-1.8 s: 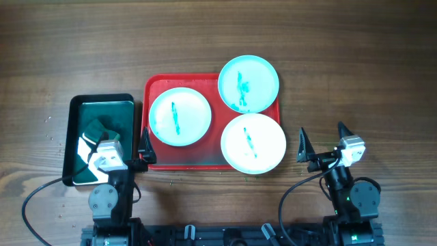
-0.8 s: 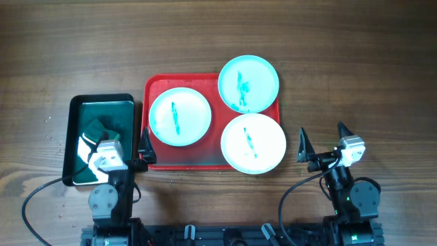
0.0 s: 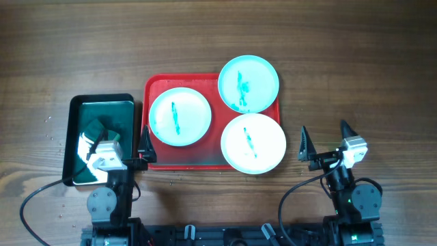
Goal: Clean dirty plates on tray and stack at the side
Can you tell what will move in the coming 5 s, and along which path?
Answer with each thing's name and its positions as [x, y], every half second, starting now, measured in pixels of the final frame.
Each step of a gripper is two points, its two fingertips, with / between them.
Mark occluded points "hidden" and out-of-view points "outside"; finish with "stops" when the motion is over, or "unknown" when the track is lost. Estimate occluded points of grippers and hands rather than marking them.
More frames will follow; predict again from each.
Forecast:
green sponge: [101, 136] [101, 136] hidden [101, 136] [101, 136] [101, 136] [101, 136] [101, 136] [102, 136] [103, 137] [107, 115]
robot's left gripper: [107, 129]/[143, 126] [89, 120]/[131, 115] [102, 107]/[140, 96] [113, 109]/[143, 94] [71, 126]/[94, 103] [74, 128]/[97, 105] [86, 131]/[102, 116] [97, 135]/[104, 127] [98, 138]/[103, 132] [101, 138]/[104, 134] [102, 122]/[102, 122]
robot's right gripper: [304, 126]/[340, 120] [292, 114]/[328, 99] [273, 77]/[302, 66] [229, 69]/[254, 66] [205, 97]/[215, 95] [207, 106]/[214, 105] [208, 107]/[208, 107] stops

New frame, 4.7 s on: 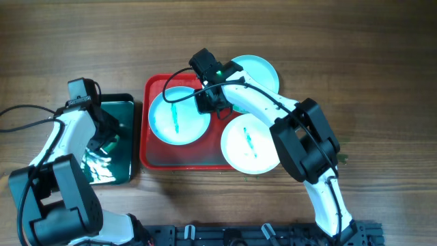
light blue plate: [179, 115] [177, 116] [180, 115] [181, 112] [179, 107] [179, 109] [179, 112] [179, 113] [179, 113] [180, 115] [196, 117]
green sponge: [104, 137] [109, 101] [157, 114] [179, 114] [169, 101] [174, 102] [178, 102] [174, 102] [158, 101] [136, 98] [126, 96]
robot's left gripper: [103, 136]/[103, 136] [108, 94]/[108, 94] [167, 104]/[167, 104] [169, 121]/[169, 121] [183, 96]/[183, 96] [176, 99]/[176, 99] [190, 125]/[190, 125] [158, 119]/[158, 119] [175, 101]/[175, 101] [122, 87]/[122, 87] [122, 87]/[122, 87]
robot's right gripper: [207, 107]/[208, 107] [206, 108]/[206, 108] [208, 106]/[209, 106] [208, 106]/[209, 106] [209, 106]/[209, 106] [208, 106]/[208, 106] [207, 106]/[207, 106] [208, 105]/[208, 105] [208, 105]/[208, 105] [208, 115]/[209, 115] [230, 97]/[230, 97]

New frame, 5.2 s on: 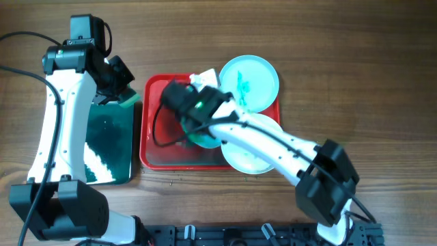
light blue plate: [206, 118] [206, 111] [206, 104] [207, 98] [210, 97] hidden [325, 59] [325, 93] [325, 114] stops
robot's right gripper: [228, 105]/[228, 105] [226, 95]/[227, 95] [227, 92]/[227, 91] [228, 97]/[228, 97] [228, 92]/[229, 92] [225, 93]/[225, 93] [364, 70]/[364, 70] [356, 119]/[356, 120] [342, 99]/[353, 105] [283, 134]/[297, 135] [278, 140]/[284, 141]

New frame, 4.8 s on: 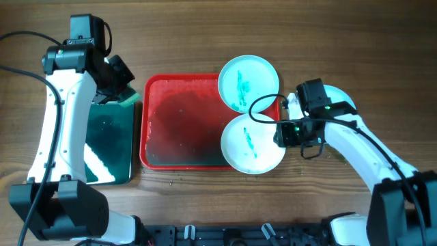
white plate: [253, 143] [252, 143] [224, 136] [197, 129] [181, 125] [180, 122] stops
green sponge: [126, 96] [126, 96] [126, 96] [126, 96] [131, 98] [142, 101] [153, 105] [167, 118] [171, 121] [168, 122] [187, 112]
robot's left gripper: [122, 87]/[122, 87] [122, 87]/[122, 87] [122, 87]/[122, 87] [122, 87]/[122, 87] [122, 87]/[122, 87] [145, 92]/[145, 92] [151, 95]/[151, 95] [170, 111]/[170, 111] [191, 116]/[191, 116] [160, 117]/[160, 117] [196, 115]/[196, 115]
robot's right gripper: [275, 140]/[288, 140] [278, 141]/[284, 141] [275, 148]/[275, 148] [221, 117]/[221, 117] [210, 106]/[220, 105] [207, 115]/[213, 114] [211, 117]/[211, 117] stops

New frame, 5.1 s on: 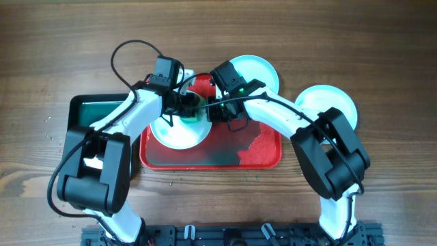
white plate: [181, 120] [182, 124] [181, 121] [181, 121] [186, 117] [200, 111] [210, 107] [213, 105] [226, 104] [275, 109] [325, 113]
green sponge: [192, 110] [182, 128] [186, 115] [184, 120] [158, 112] [147, 102] [141, 95] stops
robot's left gripper: [190, 106]/[190, 106] [185, 128]/[185, 128] [163, 121]/[163, 121] [196, 106]/[196, 106] [140, 76]/[140, 76] [135, 85]/[135, 85] stops
robot's right gripper: [211, 115]/[211, 115] [211, 116]/[211, 116] [211, 115]/[211, 115] [211, 115]/[212, 115] [209, 116]/[214, 116] [216, 121]/[217, 121] [243, 100]/[243, 100] [236, 97]/[236, 97] [281, 77]/[281, 77] [360, 124]/[361, 125] [277, 76]/[293, 80]

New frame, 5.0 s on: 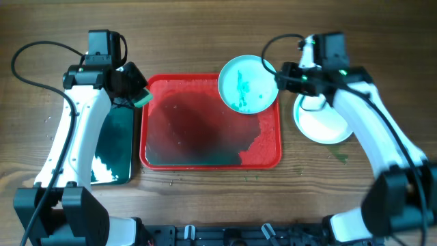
mint green plate: [249, 84] [237, 94] [225, 104] [214, 113] [208, 114] [202, 115] [198, 116] [197, 117] [195, 118] [190, 115] [190, 118]
green sponge: [141, 96] [141, 98] [141, 100] [141, 102] [153, 102] [165, 103] [177, 106] [190, 111] [202, 116] [188, 110] [194, 108]
robot's left gripper: [135, 87]/[135, 87] [135, 87]/[135, 87] [135, 87]/[135, 87] [136, 93]/[136, 93] [133, 103]/[133, 103] [165, 94]/[165, 94] [186, 106]/[186, 106] [188, 124]/[188, 124] [198, 95]/[198, 95] [180, 114]/[180, 114] [193, 92]/[193, 92]
robot's right gripper: [277, 76]/[293, 80] [275, 76]/[281, 78] [278, 79]/[278, 79] [236, 115]/[243, 116] [226, 109]/[239, 109] [237, 115]/[239, 116] [225, 114]/[225, 114] [222, 115]/[222, 115] stops

